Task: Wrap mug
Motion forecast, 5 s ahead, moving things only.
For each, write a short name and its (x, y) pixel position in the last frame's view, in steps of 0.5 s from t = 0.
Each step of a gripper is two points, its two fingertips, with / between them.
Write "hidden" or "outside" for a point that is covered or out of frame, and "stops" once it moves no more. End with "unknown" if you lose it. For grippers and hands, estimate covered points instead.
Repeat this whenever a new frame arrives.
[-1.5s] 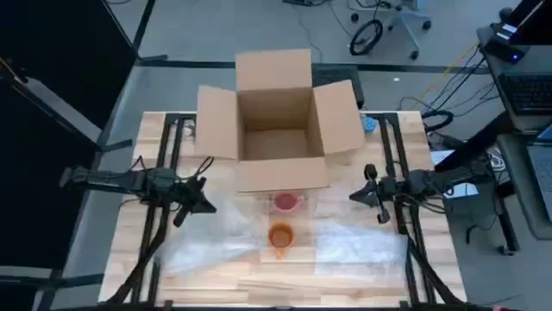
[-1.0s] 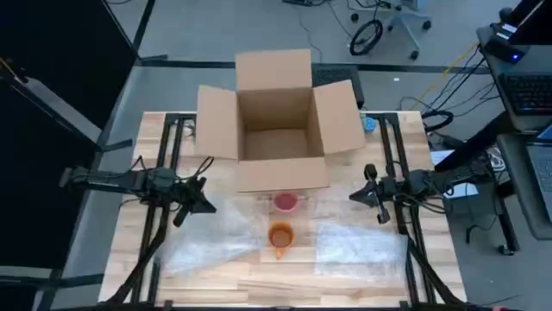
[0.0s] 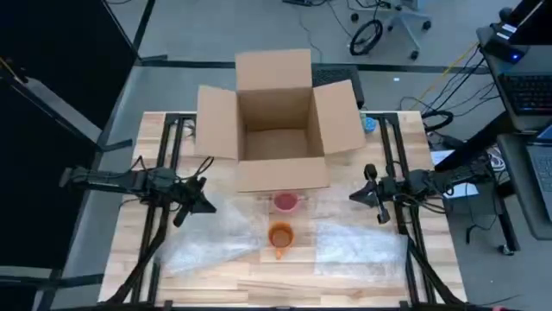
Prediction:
open cardboard box: (278, 125) (278, 125) (278, 125) (278, 125) (278, 125) (278, 125) (278, 125) (278, 125) (274, 125) (259, 122) (262, 124)
left gripper: (216, 210)/(215, 212) (216, 210)/(215, 212) (216, 210)/(215, 212) (216, 210)/(215, 212) (217, 205)/(217, 207) (221, 192)/(221, 194) (222, 178)/(222, 180) (222, 173)/(222, 174) (222, 167)/(222, 169) stops
right gripper: (349, 196)/(349, 198) (349, 196)/(349, 198) (349, 196)/(349, 198) (349, 196)/(349, 198) (351, 194)/(351, 196) (356, 188)/(356, 190) (368, 181)/(368, 184) (384, 186)/(385, 189) (346, 162)/(346, 167) (315, 181)/(314, 190) (339, 211)/(337, 222)

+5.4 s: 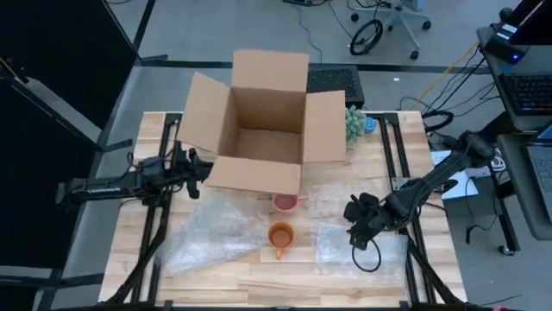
bubble wrap sheet: (356, 232) (356, 232) (352, 226) (348, 219) (346, 224) (344, 232) (343, 237) stops
right gripper: (349, 220)/(347, 232) (349, 232)/(348, 235) (347, 234)/(346, 237) (344, 236)/(343, 239) (341, 252)/(340, 254) (343, 260)/(341, 268) (342, 243)/(340, 257) (331, 210)/(329, 220) (313, 199)/(313, 210) (301, 194)/(301, 202) (309, 202)/(309, 205)

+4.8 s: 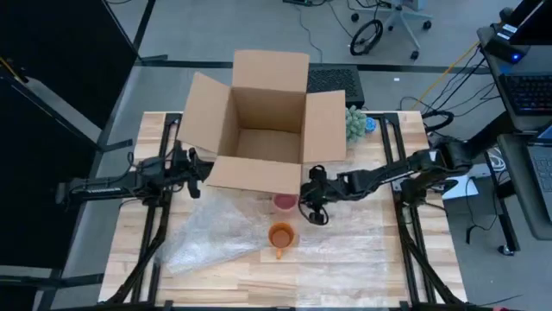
pink mug: (286, 202) (310, 209) (333, 217) (339, 219) stops
bubble wrap sheet: (343, 238) (343, 238) (343, 238) (343, 238) (343, 238) (343, 238) (343, 238) (343, 238) (343, 236) (341, 225) (340, 212)
right gripper: (299, 197)/(299, 200) (323, 209)/(323, 212) (348, 221)/(347, 223) (357, 222)/(354, 230) (342, 257)/(346, 271) (337, 281)/(341, 295) (329, 298)/(331, 307) (324, 308)/(326, 309) (325, 301)/(326, 303) (316, 277)/(317, 279) (319, 243)/(320, 245)

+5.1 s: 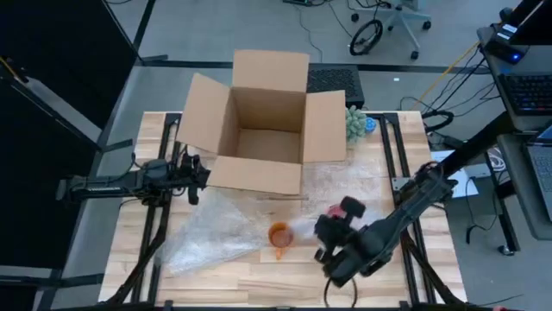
bubble wrap sheet: (340, 209) (343, 208) (347, 206) stops
left gripper: (219, 173)/(219, 175) (219, 172)/(219, 174) (220, 171)/(220, 173) (219, 171)/(219, 173) (218, 176)/(217, 181) (221, 184)/(220, 189) (222, 186)/(221, 190) (222, 186)/(221, 190) (223, 187)/(222, 191) stops
right gripper: (321, 236)/(322, 238) (330, 214)/(330, 217) (338, 193)/(338, 196) (342, 195)/(341, 207) (336, 205)/(336, 219) (332, 202)/(331, 216) (345, 200)/(343, 213) (339, 207)/(338, 217) stops

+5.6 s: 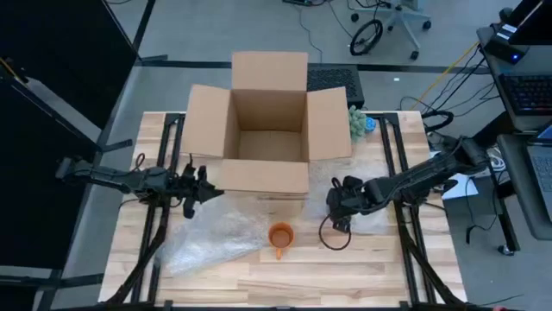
open cardboard box: (267, 125) (267, 125) (270, 126) (274, 129) (277, 133) (275, 129) (274, 125) stops
left gripper: (225, 190)/(224, 193) (223, 187)/(222, 191) (227, 193)/(226, 196) (229, 210)/(228, 212) (224, 239)/(223, 241) (245, 218)/(245, 220) (266, 197)/(266, 200) (276, 208)/(276, 210) (280, 231)/(280, 233) (288, 243)/(288, 245) (305, 230)/(305, 233)

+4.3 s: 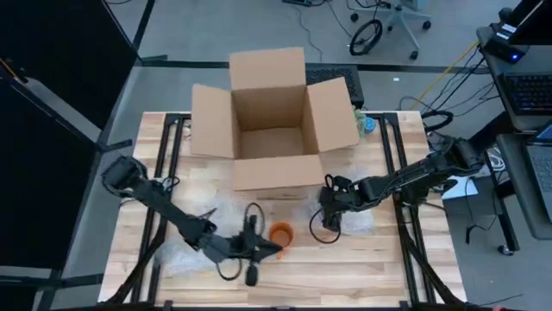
left gripper: (283, 247)/(283, 249) (300, 234)/(300, 237) (317, 220)/(317, 224) (326, 213)/(326, 217) stops

